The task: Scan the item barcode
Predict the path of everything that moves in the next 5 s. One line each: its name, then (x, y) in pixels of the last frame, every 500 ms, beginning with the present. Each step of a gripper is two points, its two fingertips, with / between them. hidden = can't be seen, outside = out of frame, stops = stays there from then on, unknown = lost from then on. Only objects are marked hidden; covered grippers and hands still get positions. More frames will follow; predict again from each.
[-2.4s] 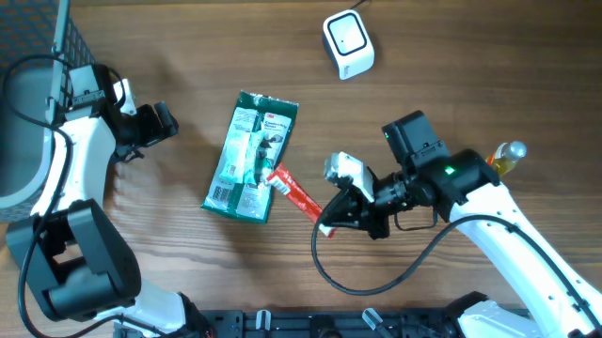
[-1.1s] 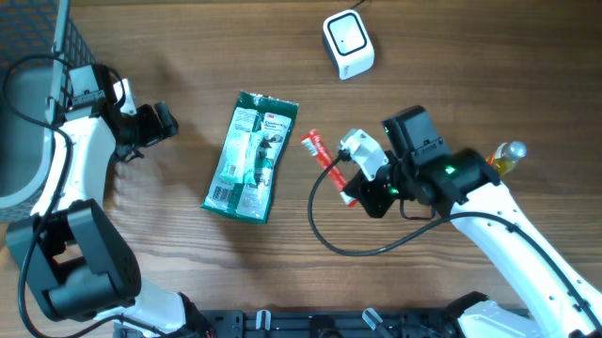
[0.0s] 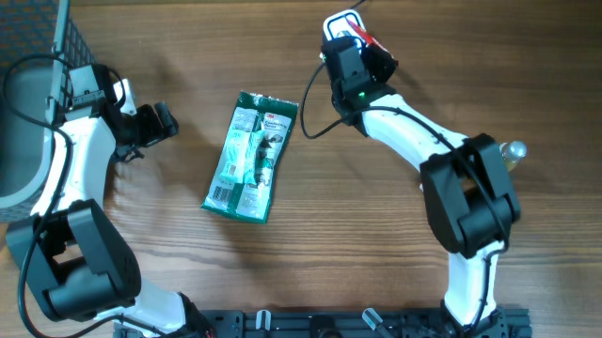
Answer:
red stick sachet: (371, 40) (374, 58) hidden (435, 192) stops
small mint-green packet: (242, 157) (242, 157) (242, 157) (242, 157) (242, 157) (242, 157) (242, 157) (242, 157) (243, 157) (277, 160) (299, 168)
robot's right gripper: (386, 56)/(386, 56) (385, 74)/(385, 73) (420, 130)/(420, 130) (438, 185)/(440, 185) (402, 178)/(425, 181) (277, 149)/(297, 149) (244, 149)/(264, 146) (246, 152)/(262, 150) (251, 158)/(252, 158) (282, 134)/(283, 134) (303, 173)/(319, 176)

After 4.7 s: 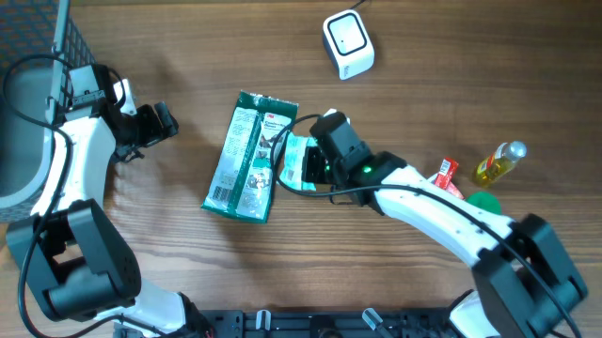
small mint-green packet: (299, 162) (299, 172) (298, 173) (295, 174) (295, 174) (292, 175) (292, 175) (289, 174) (290, 174) (291, 177) (292, 179)
robot's right gripper: (308, 162)/(308, 163) (313, 166)/(320, 167) (283, 168)/(283, 168) (265, 167)/(267, 166) (306, 169)/(310, 169) (307, 160)/(312, 161) (294, 183)/(298, 183) (282, 194)/(283, 194) (279, 182)/(281, 182) (296, 199)/(297, 199) (297, 192)/(298, 192)

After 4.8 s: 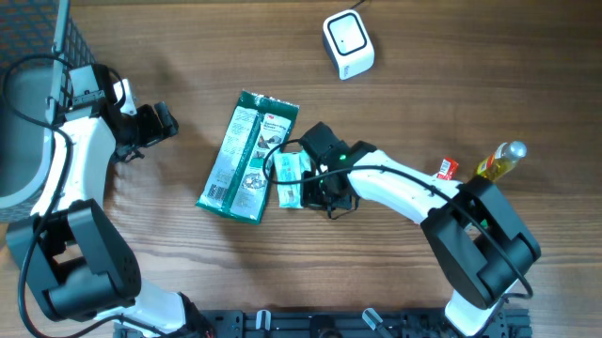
small mint-green packet: (293, 179) (291, 178) (290, 179) (290, 178) (290, 177) (288, 179) (287, 182) (285, 185) (294, 197) (300, 205) (300, 205)
robot's right gripper: (309, 204)/(310, 204) (281, 183)/(281, 183) (270, 199)/(270, 199) (268, 150)/(270, 150) (288, 144)/(293, 143) (318, 204)/(327, 202) (277, 142)/(289, 139) (276, 156)/(294, 151) (298, 186)/(318, 180) (309, 178)/(340, 172) (313, 188)/(338, 181)

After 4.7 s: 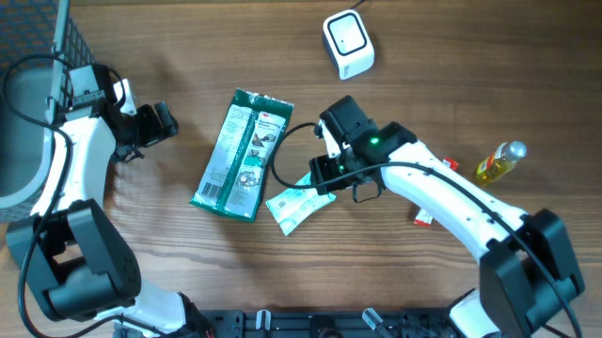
small mint-green packet: (300, 205) (300, 205) (300, 205) (300, 204) (298, 200) (297, 192) (298, 189) stops
robot's right gripper: (313, 182)/(338, 175) (308, 190)/(333, 183) (320, 210)/(330, 211) (307, 224)/(307, 224) (297, 220)/(297, 220) (288, 213)/(301, 212) (318, 166)/(341, 167) (319, 167)/(343, 169) (315, 184)/(332, 188) (312, 185)/(325, 189) (313, 187)/(316, 187)

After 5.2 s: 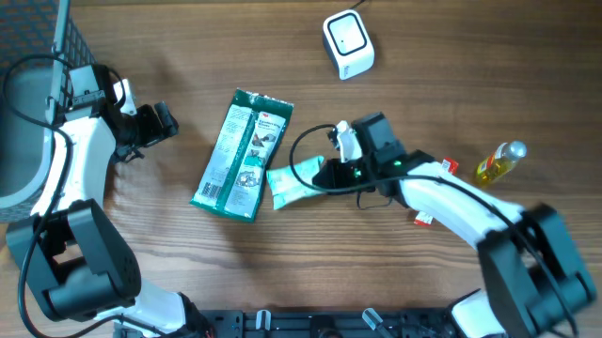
small mint-green packet: (297, 182) (295, 181) (293, 180) (295, 180) (312, 154) (364, 48) hidden hidden (356, 38) hidden (366, 188)
robot's right gripper: (315, 181)/(315, 181) (314, 178)/(315, 178) (313, 179)/(313, 179) (311, 180)/(312, 179) (332, 172)/(332, 172) (386, 38)/(387, 37) (371, 10)/(372, 9) (357, 32)/(358, 31) (344, 55)/(344, 54) (369, 73)/(370, 72) (381, 185)/(383, 184)

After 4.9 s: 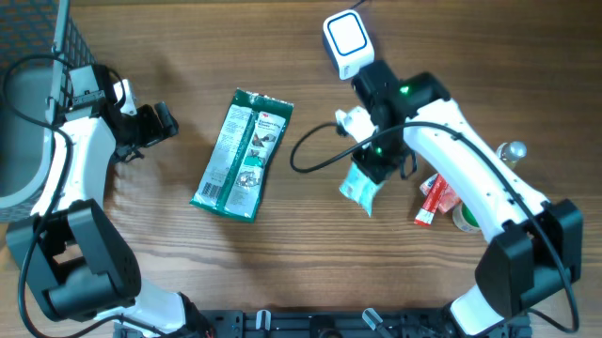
small mint-green packet: (364, 185) (376, 199) (391, 210) (406, 212) (411, 209) (416, 206) stops
large green 3M pouch: (242, 155) (242, 155) (242, 155) (242, 155) (242, 155) (242, 155) (242, 155) (246, 157) (266, 162) (303, 169) (306, 170)
small pink box: (441, 191) hidden hidden hidden hidden hidden (456, 189) stops
robot's right gripper: (372, 174)/(373, 174) (361, 167)/(373, 163) (347, 202)/(358, 204) (375, 218)/(388, 218) (353, 190)/(367, 192) (253, 171)/(263, 169) (235, 130)/(245, 129) (236, 167)/(246, 165) (274, 176)/(285, 175) (298, 173)/(321, 168) (322, 186)/(351, 181)

